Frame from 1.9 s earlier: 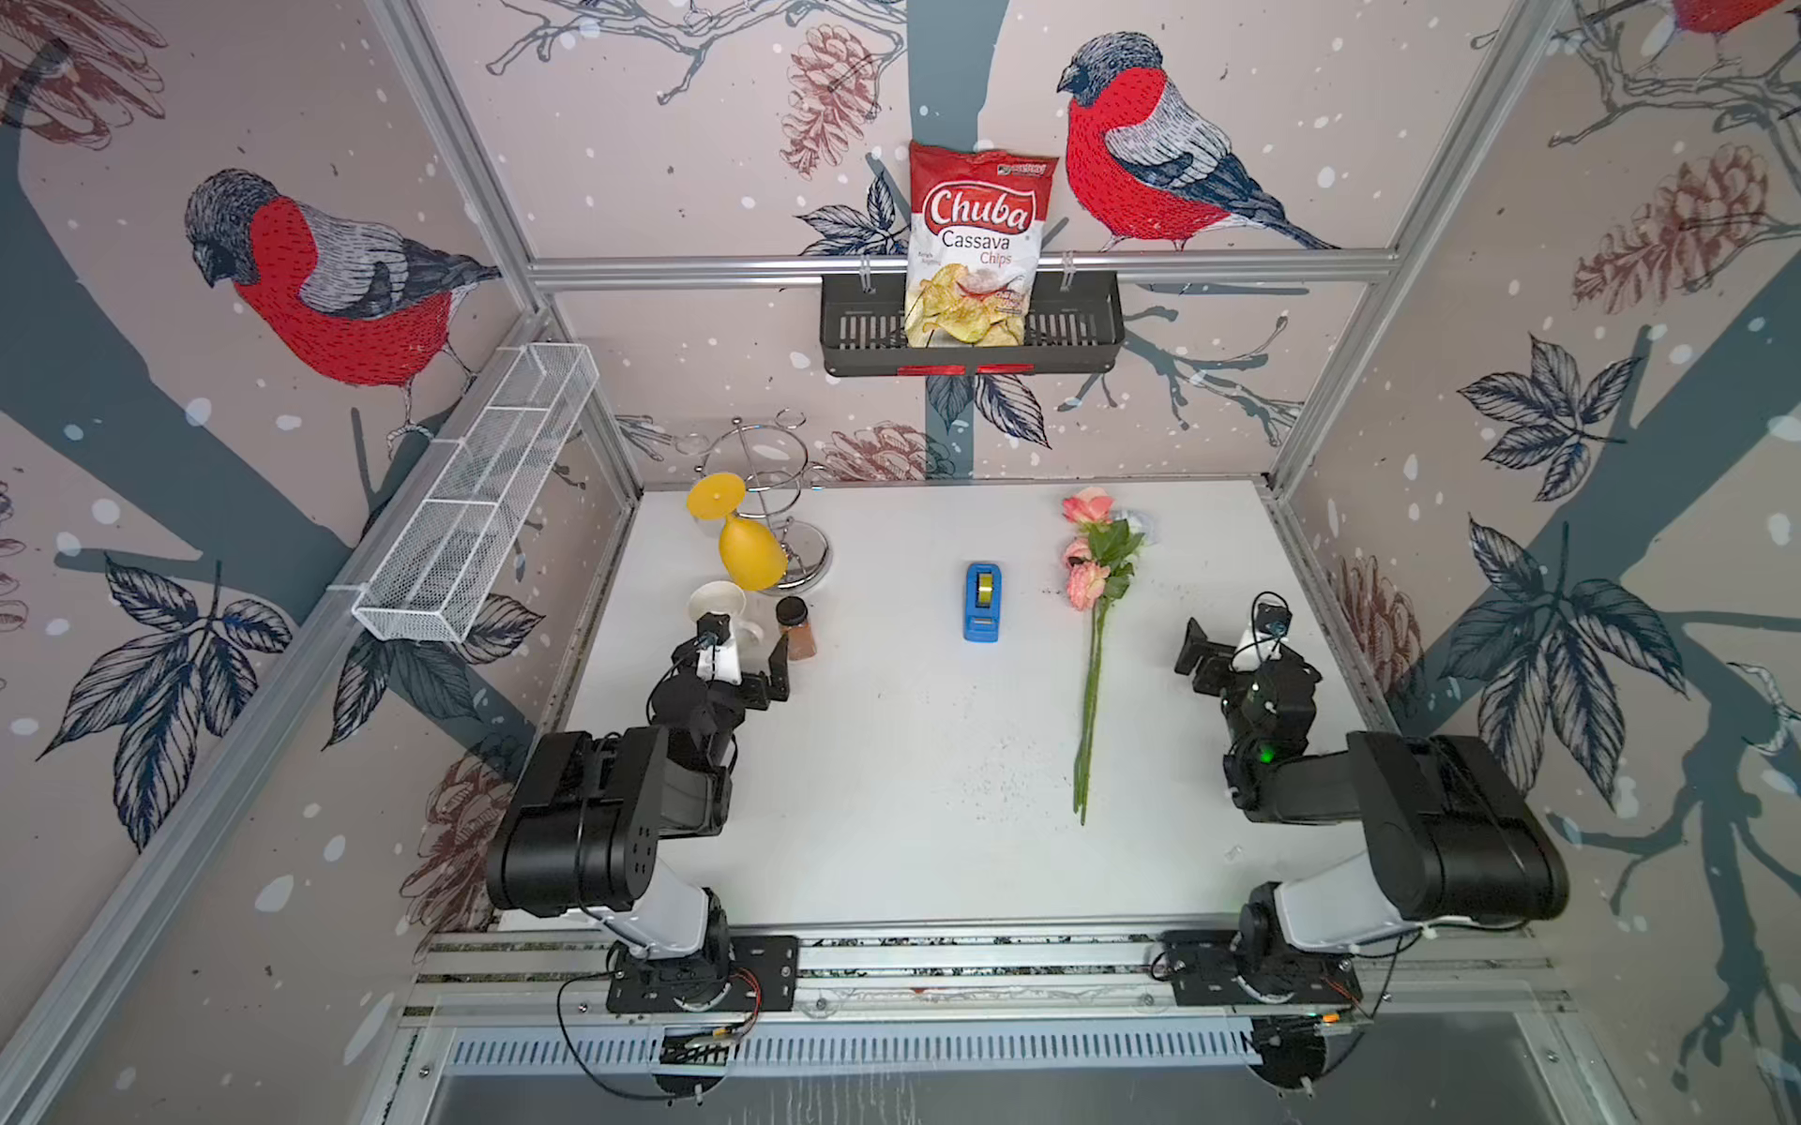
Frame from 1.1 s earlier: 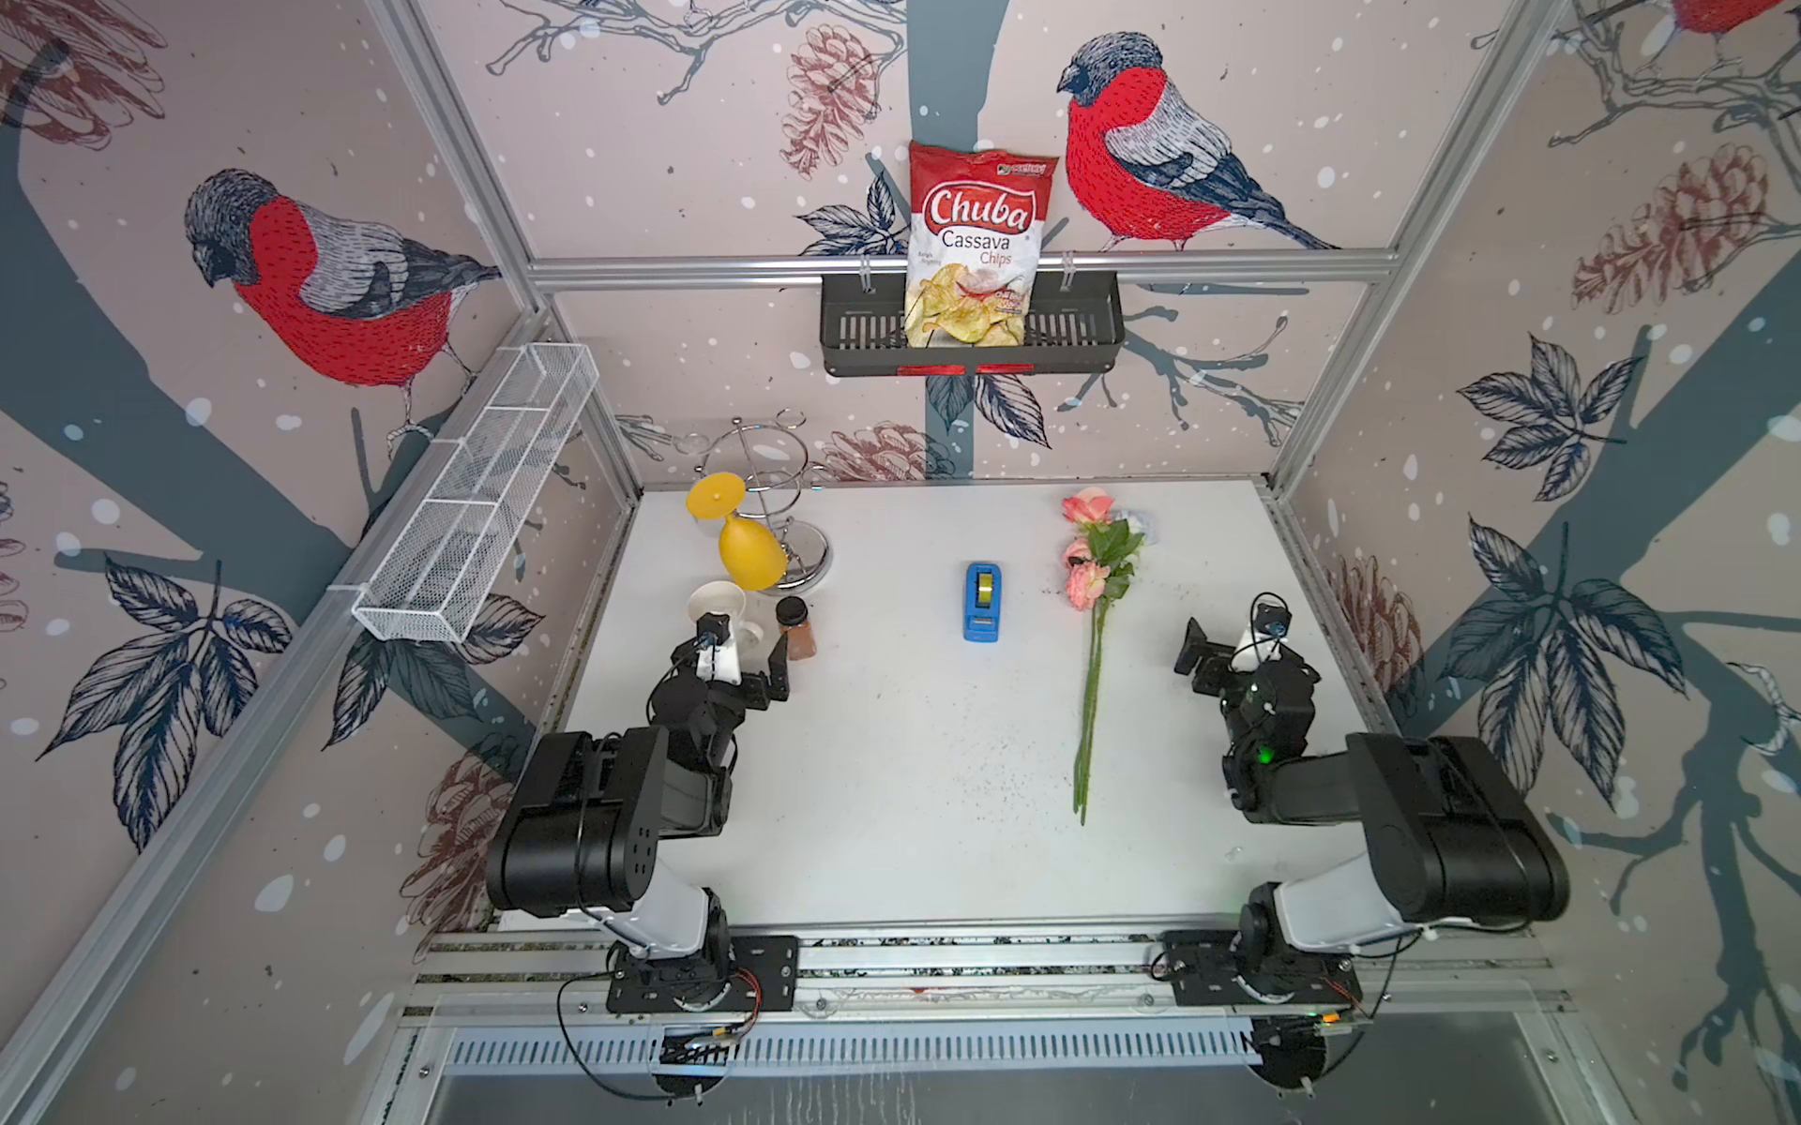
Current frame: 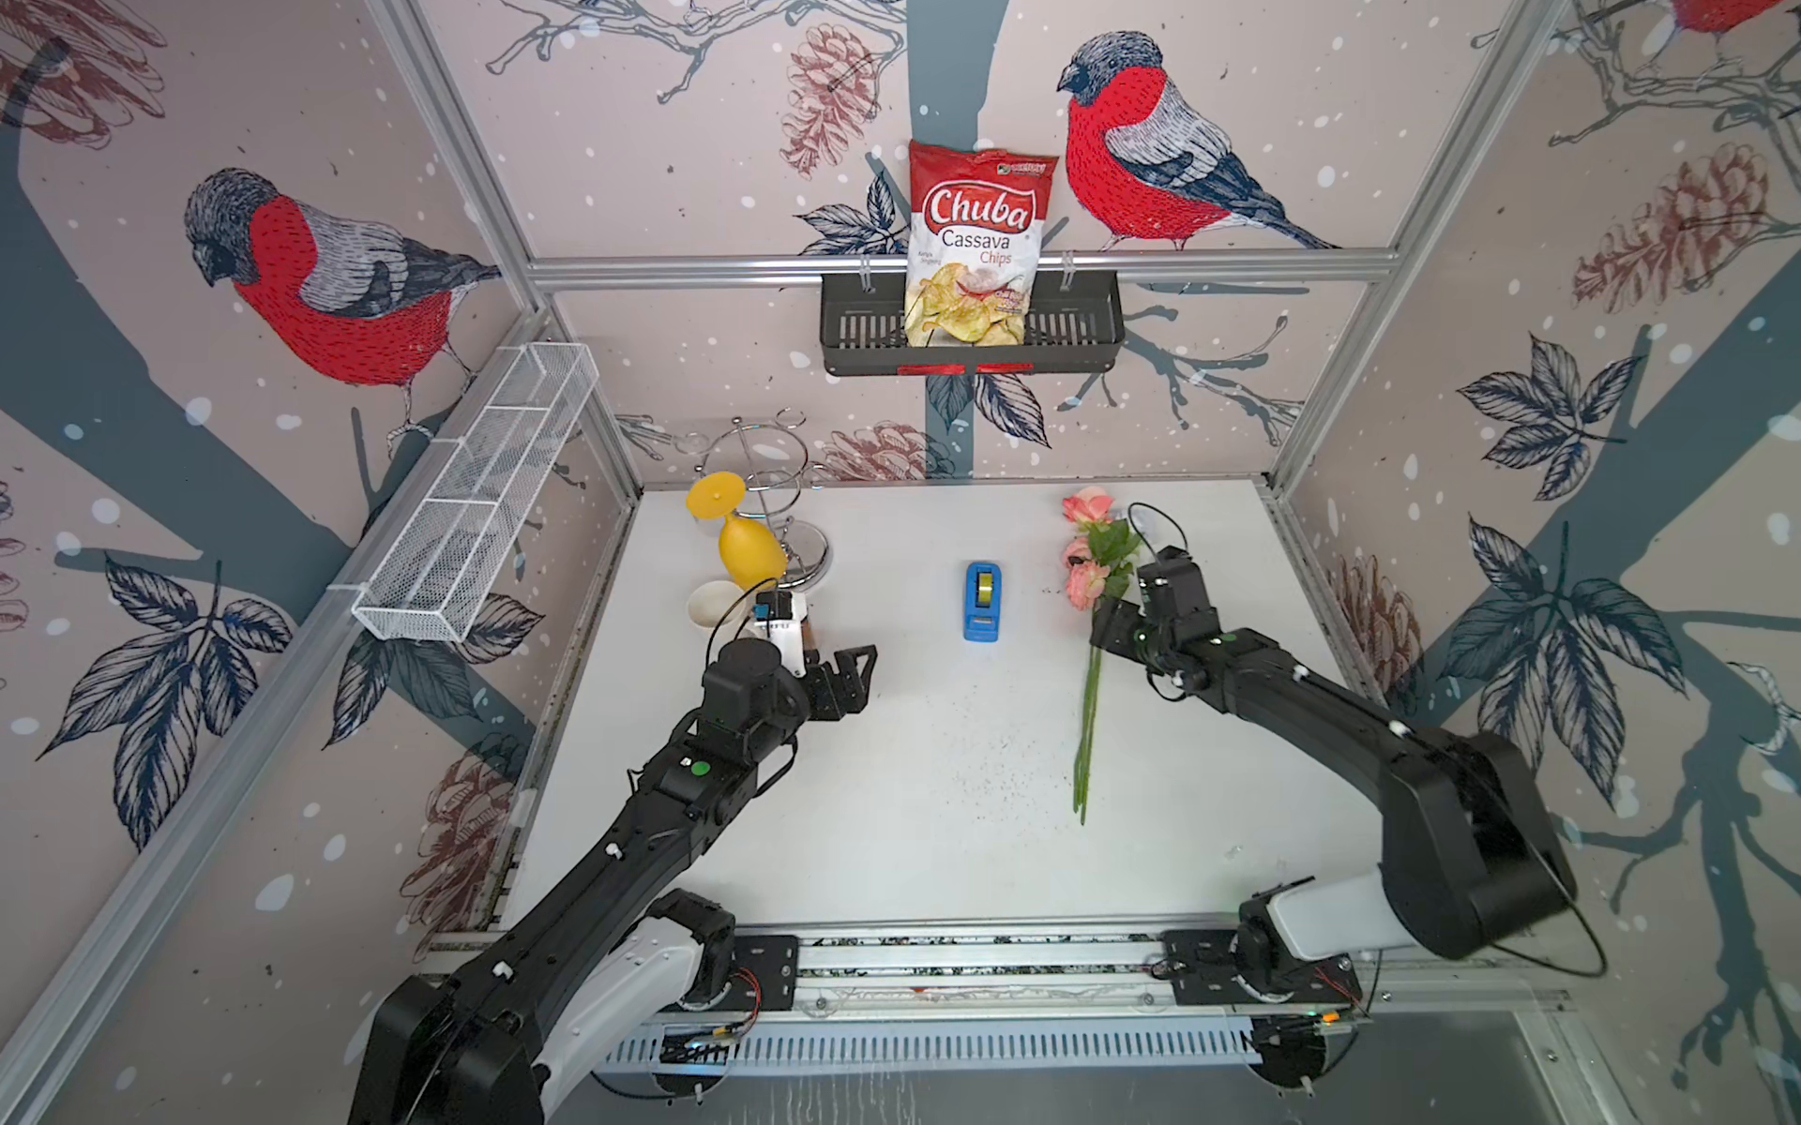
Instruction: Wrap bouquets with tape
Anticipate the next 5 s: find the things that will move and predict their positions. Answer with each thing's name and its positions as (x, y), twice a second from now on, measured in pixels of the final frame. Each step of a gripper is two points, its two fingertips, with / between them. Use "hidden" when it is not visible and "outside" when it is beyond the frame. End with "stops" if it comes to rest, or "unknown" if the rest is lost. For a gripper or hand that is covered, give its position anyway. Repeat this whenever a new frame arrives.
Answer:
pink flower bouquet: (1095, 619) (1095, 619) (1103, 610) (1029, 640) (969, 656) (948, 659) (949, 652) stops
robot's left gripper: (819, 653)/(873, 651) (809, 658)/(865, 660) (818, 643)/(874, 649) (806, 623)/(865, 651) (815, 637)/(869, 675) (823, 640)/(876, 681) (826, 641)/(879, 682) (837, 631)/(891, 677) (944, 617)/(975, 666) (1017, 635)/(1029, 676) (1025, 636)/(1029, 668)
robot's right gripper: (1096, 618)/(1145, 635) (1079, 636)/(1106, 645) (1099, 617)/(1102, 617) (1063, 635)/(1066, 632) (1015, 662)/(1016, 658) (987, 659)/(987, 656) (980, 658)/(980, 649) (994, 645)/(999, 613) (1085, 534)/(1125, 519) (1158, 580)/(1194, 589) (1200, 592)/(1237, 606)

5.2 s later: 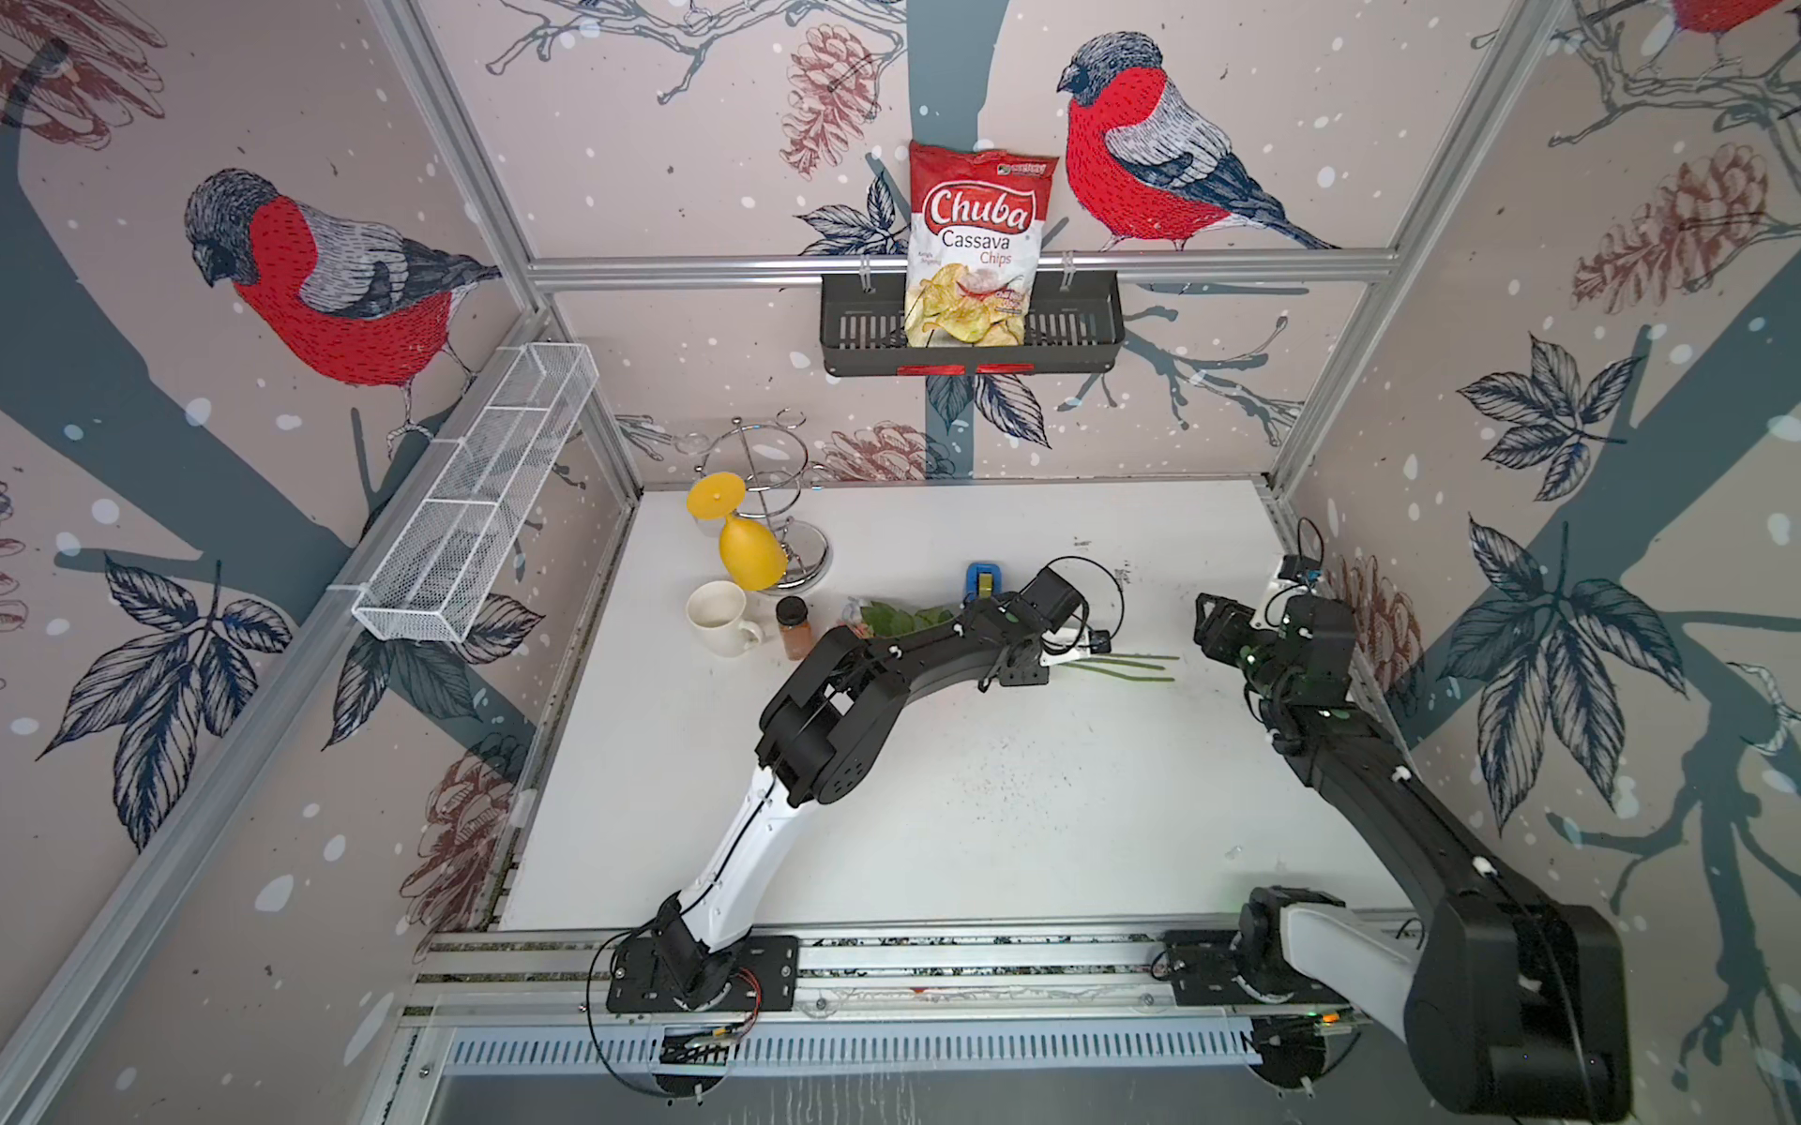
pink flower bouquet: (957, 647) (938, 663) (931, 667) stops
robot's left gripper: (1026, 639)/(1028, 663) (1001, 651)/(1002, 656) (992, 652)/(993, 660) (983, 616)/(991, 659) (936, 626)/(947, 668) (938, 620)/(950, 662) (936, 619)/(948, 660) (936, 617)/(948, 658) stops
robot's right gripper: (1200, 599)/(1237, 612) (1185, 604)/(1221, 615) (1153, 602)/(1193, 610) (1105, 598)/(1129, 604) (1003, 584)/(1014, 589) (981, 607)/(991, 612) (977, 609)/(983, 613) (978, 607)/(979, 607) (975, 593)/(976, 593) (990, 597)/(999, 604) (988, 606)/(994, 611)

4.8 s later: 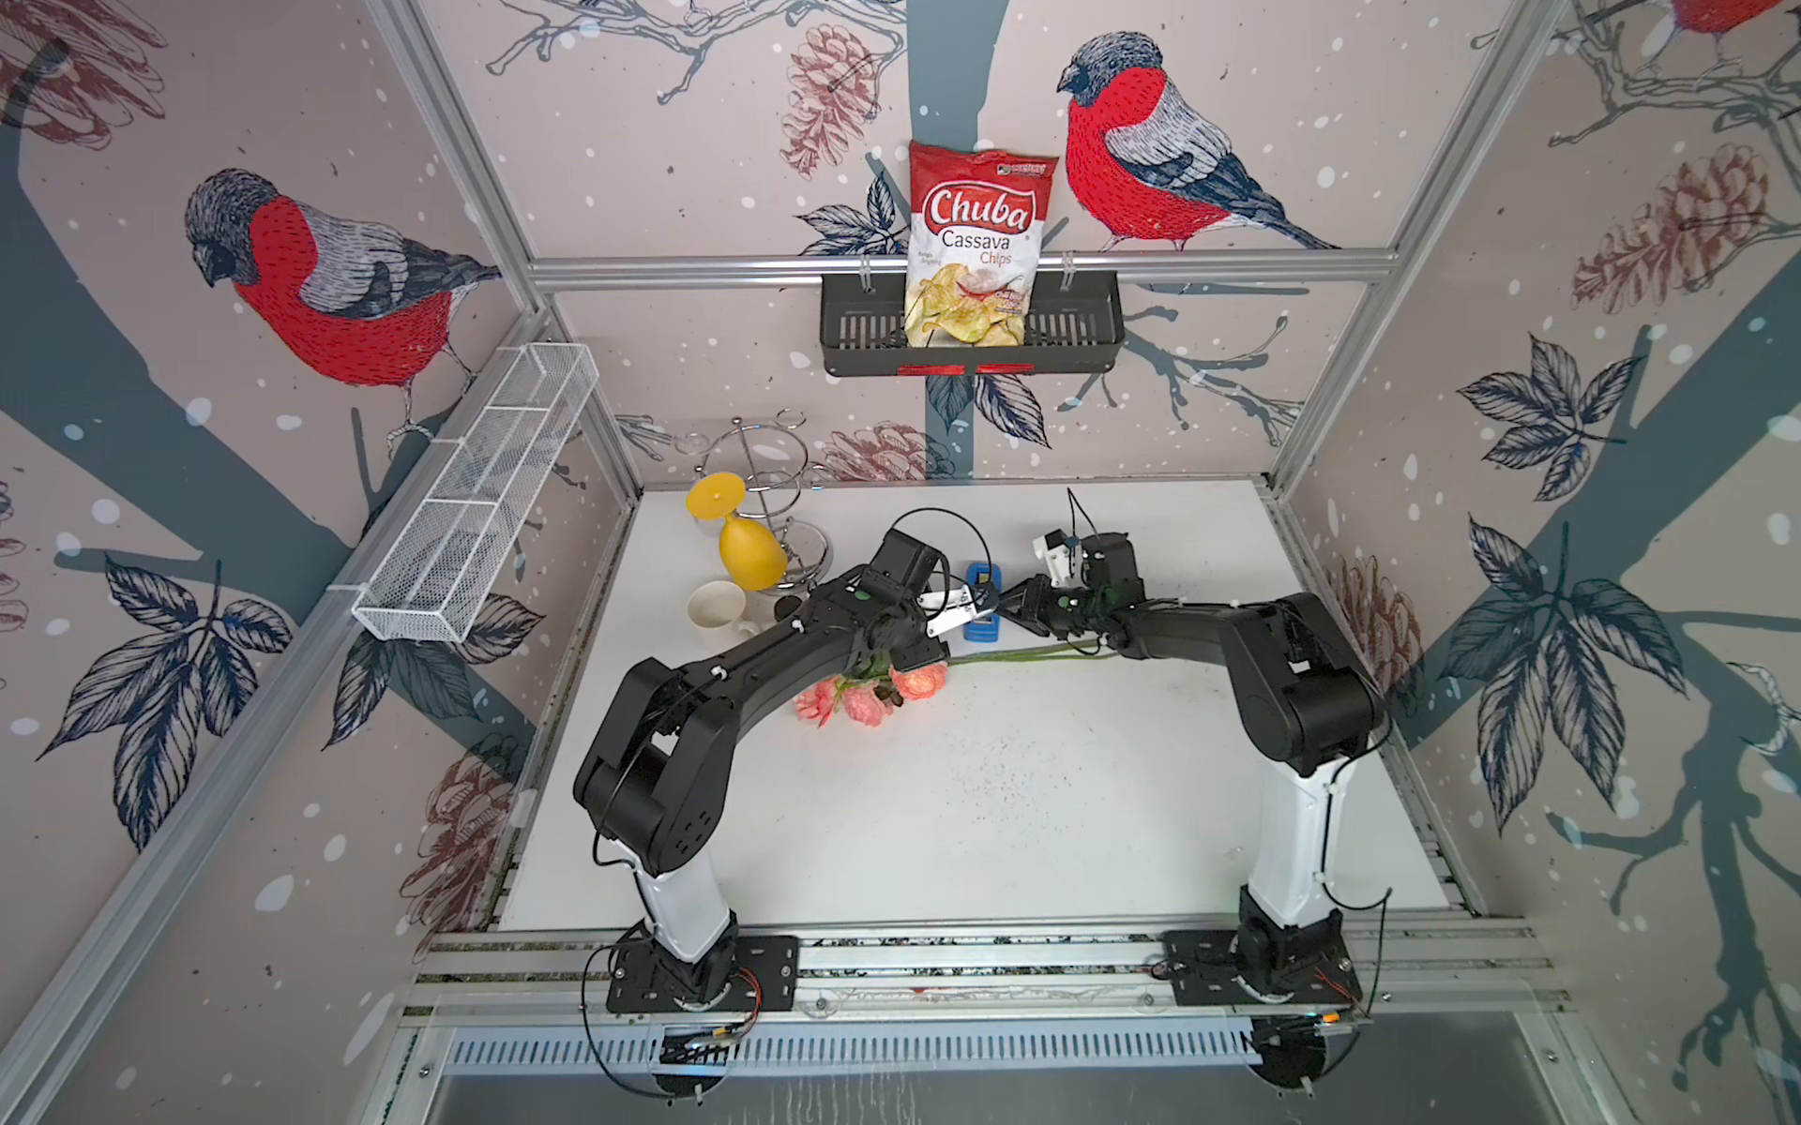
robot's left gripper: (928, 609)/(941, 649) (926, 608)/(938, 648) (922, 608)/(935, 648) (922, 609)/(935, 649) (921, 609)/(934, 649) (923, 606)/(935, 646) (926, 603)/(938, 640) (944, 607)/(954, 643) (960, 630)/(966, 661) (958, 648)/(962, 677) (954, 651)/(957, 672)
robot's right gripper: (989, 604)/(995, 608) (984, 604)/(990, 609) (977, 604)/(982, 608) (980, 607)/(981, 608) (980, 594)/(980, 595) (976, 603)/(977, 603) (980, 625)/(981, 625) (987, 649)/(988, 649) stops

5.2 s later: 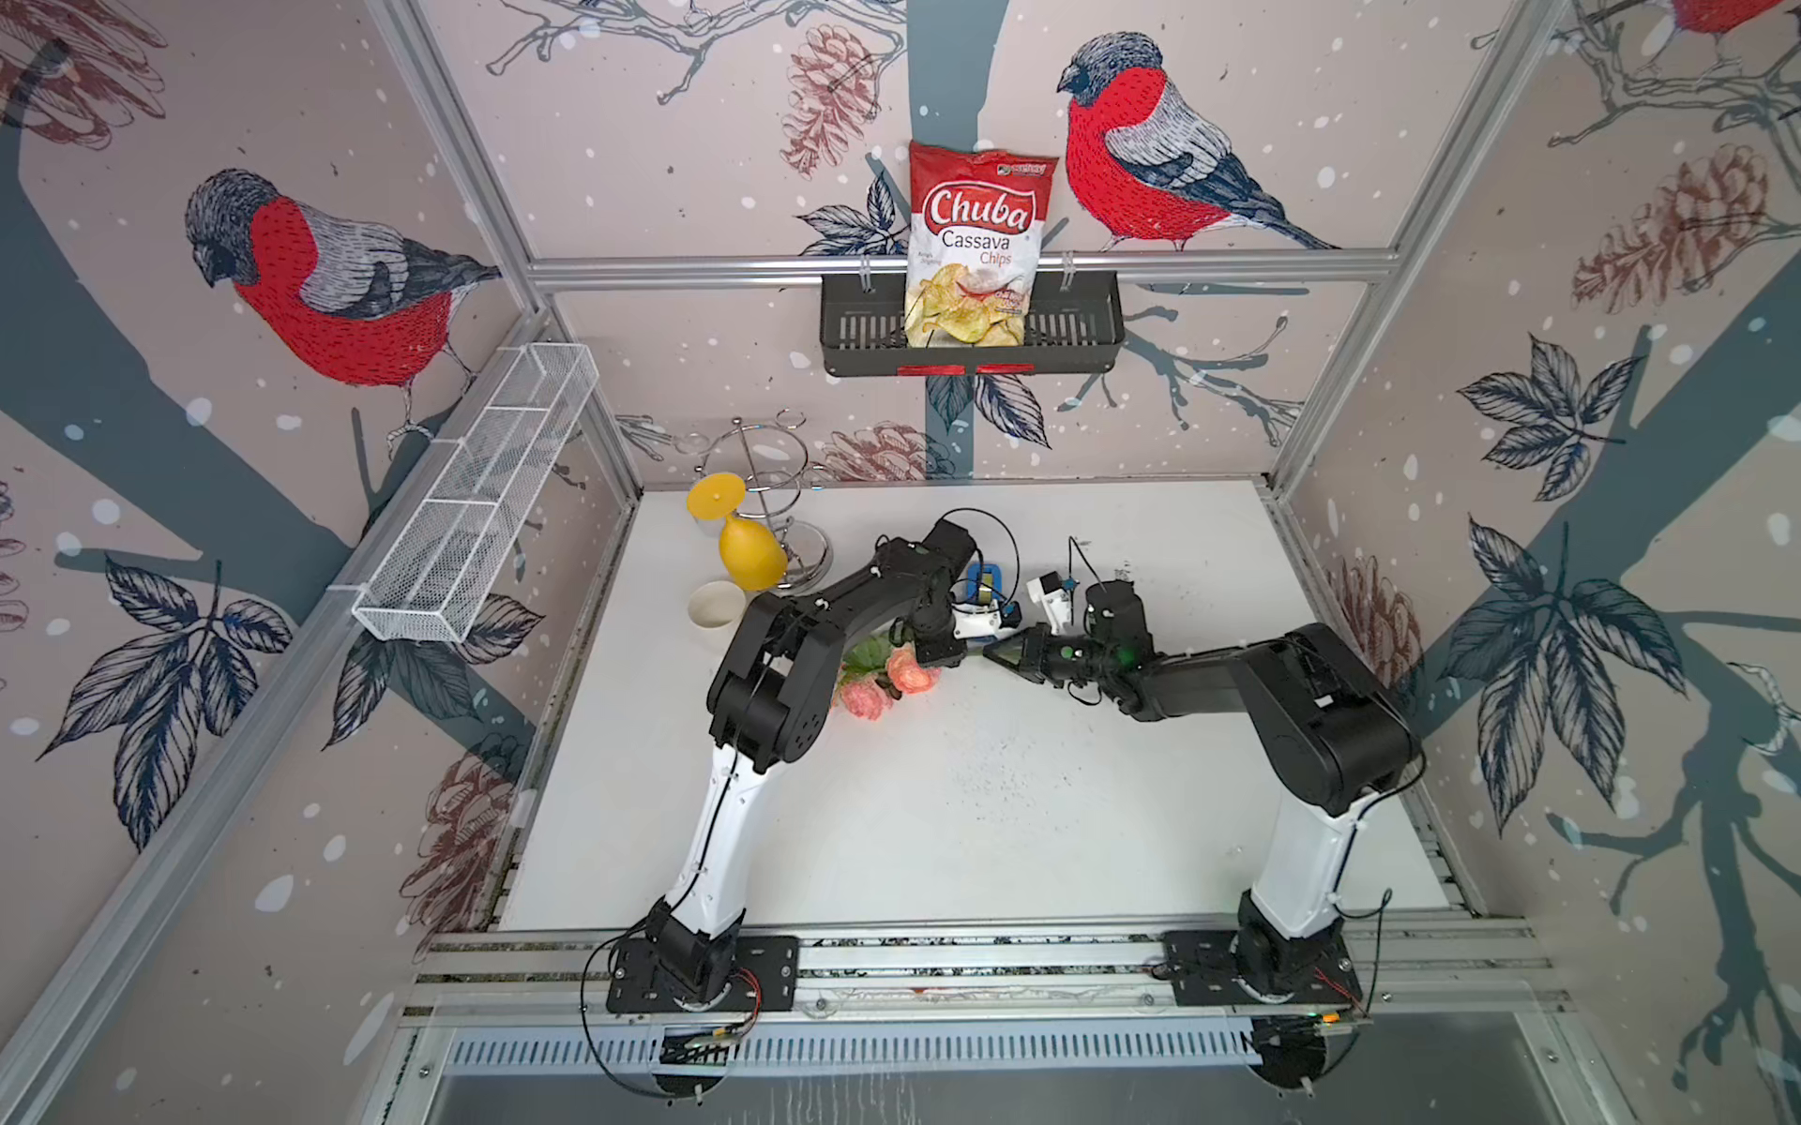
robot's left gripper: (953, 652)/(955, 665) (956, 640)/(956, 643) (962, 634)/(963, 638) (964, 633)/(965, 636) (963, 633)/(964, 637) (961, 633)/(961, 636) (960, 633)/(961, 636) (960, 634)/(961, 637) (961, 631)/(961, 634) (959, 618)/(962, 649) (966, 603)/(968, 635)
robot's right gripper: (983, 653)/(984, 654) (981, 660)/(982, 661) (983, 660)/(984, 661) (987, 654)/(995, 658) (1029, 653)/(1052, 654) (1044, 650)/(1090, 595) (1079, 647)/(1092, 605) (1076, 646)/(1080, 613) (1079, 638)/(1080, 634) stops

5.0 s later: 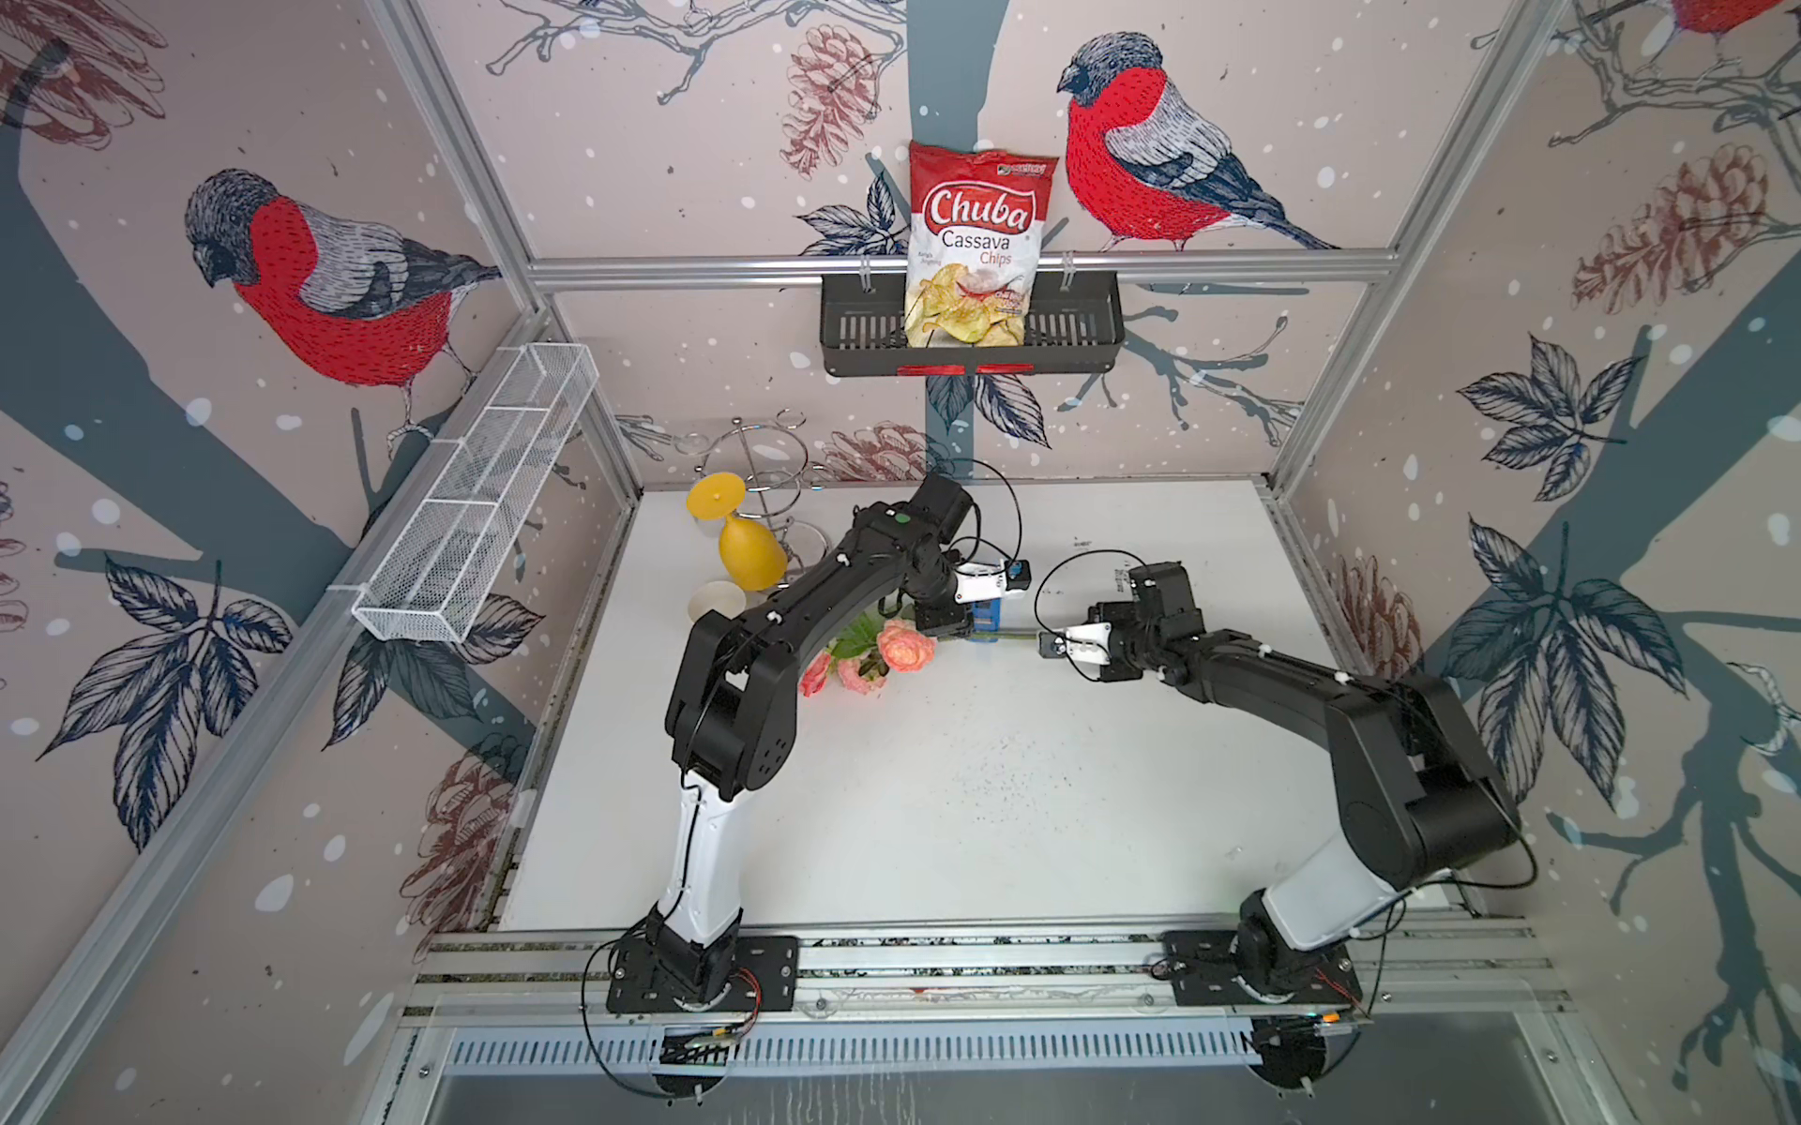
robot's right gripper: (1075, 638)/(1075, 632) (1077, 635)/(1077, 629) (1074, 634)/(1074, 629) (1073, 633)/(1073, 627) (1072, 631)/(1072, 625) (1073, 637)/(1073, 631) (1073, 638)/(1073, 632) (1081, 648)/(1086, 607) (1115, 589)/(1173, 528) (1094, 531)/(1154, 487) (1039, 600)/(1064, 564)

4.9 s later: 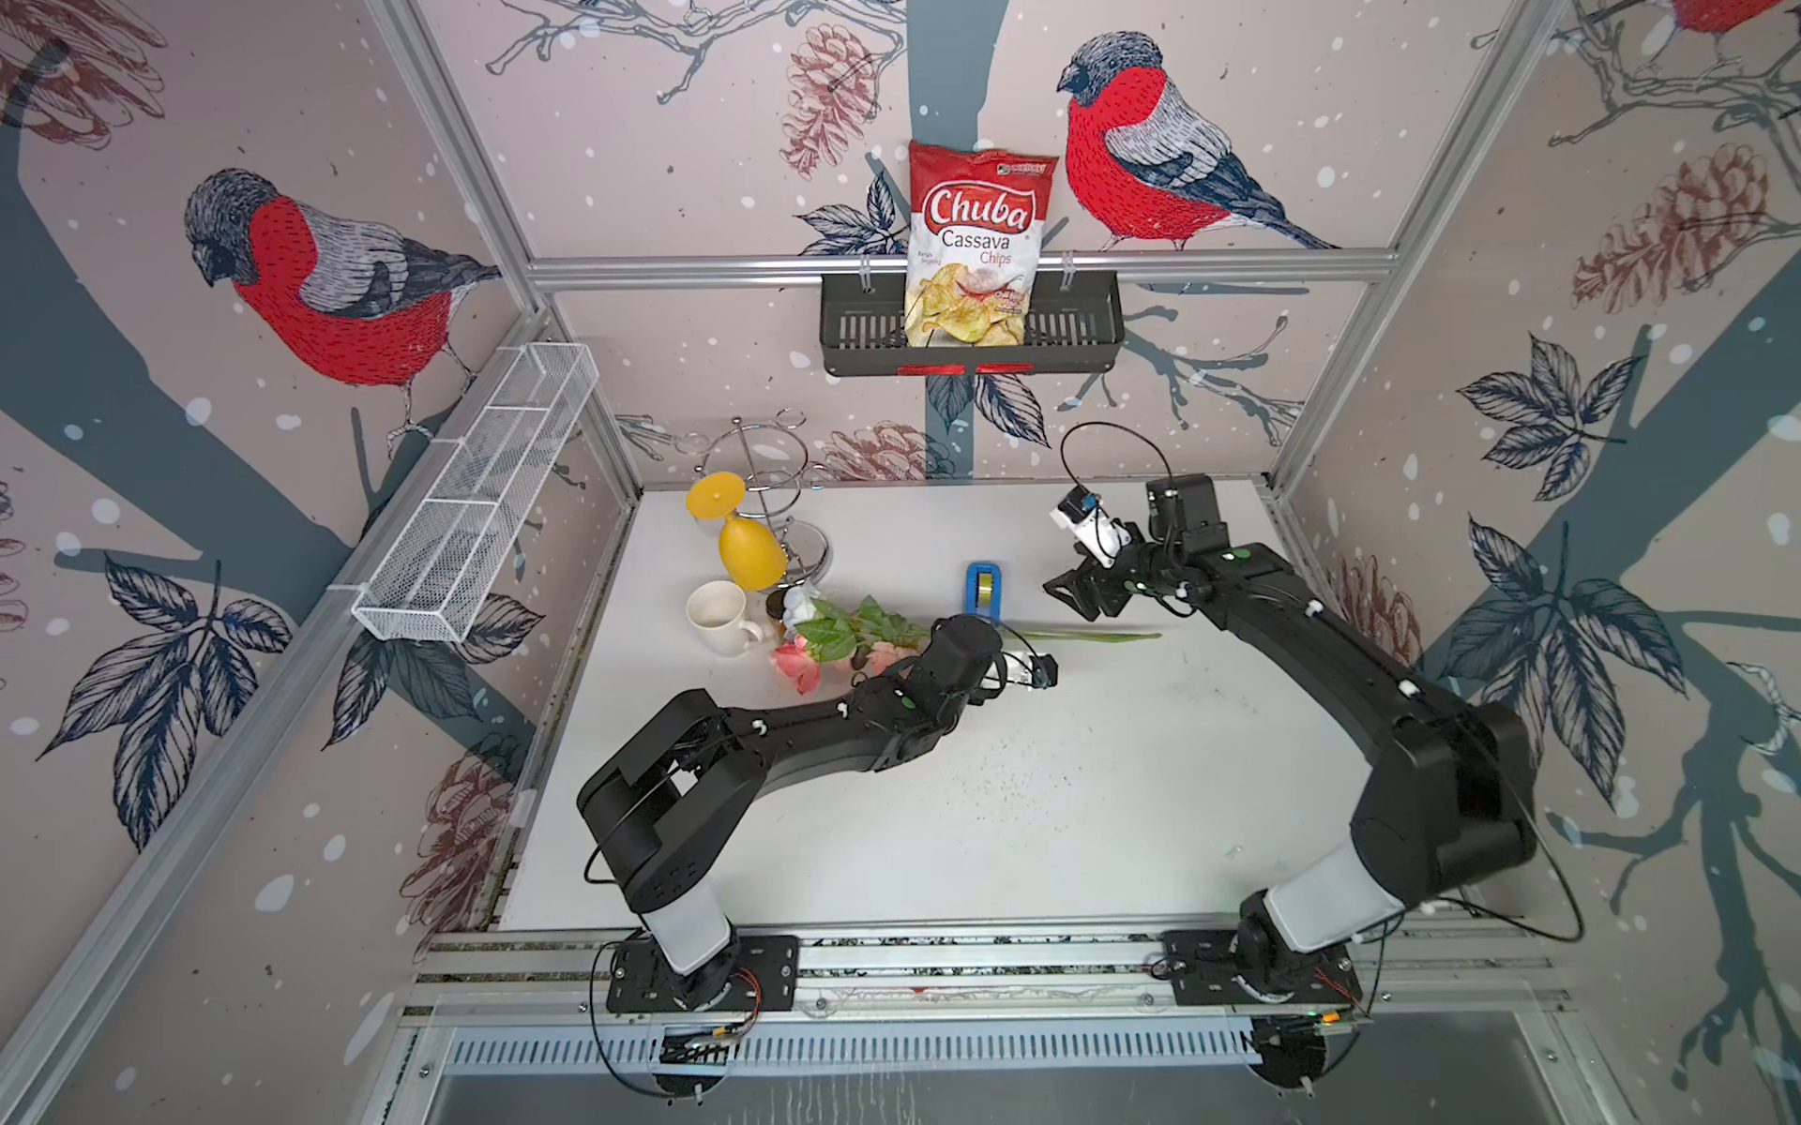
pink flower bouquet: (917, 636) (917, 630) (917, 630) (917, 629) (917, 627) (917, 627) (917, 627) (917, 627) (919, 614) (921, 596) (923, 582)
robot's right gripper: (1045, 588)/(1074, 551) (1026, 626)/(1044, 592) (1022, 637)/(1032, 614) (1042, 611)/(1057, 576) (1024, 630)/(1039, 596) (1034, 618)/(1049, 579) (1020, 638)/(1032, 604) (1030, 636)/(1043, 595) (1020, 652)/(1031, 616) (1029, 644)/(1030, 640) (1039, 621)/(1040, 617)

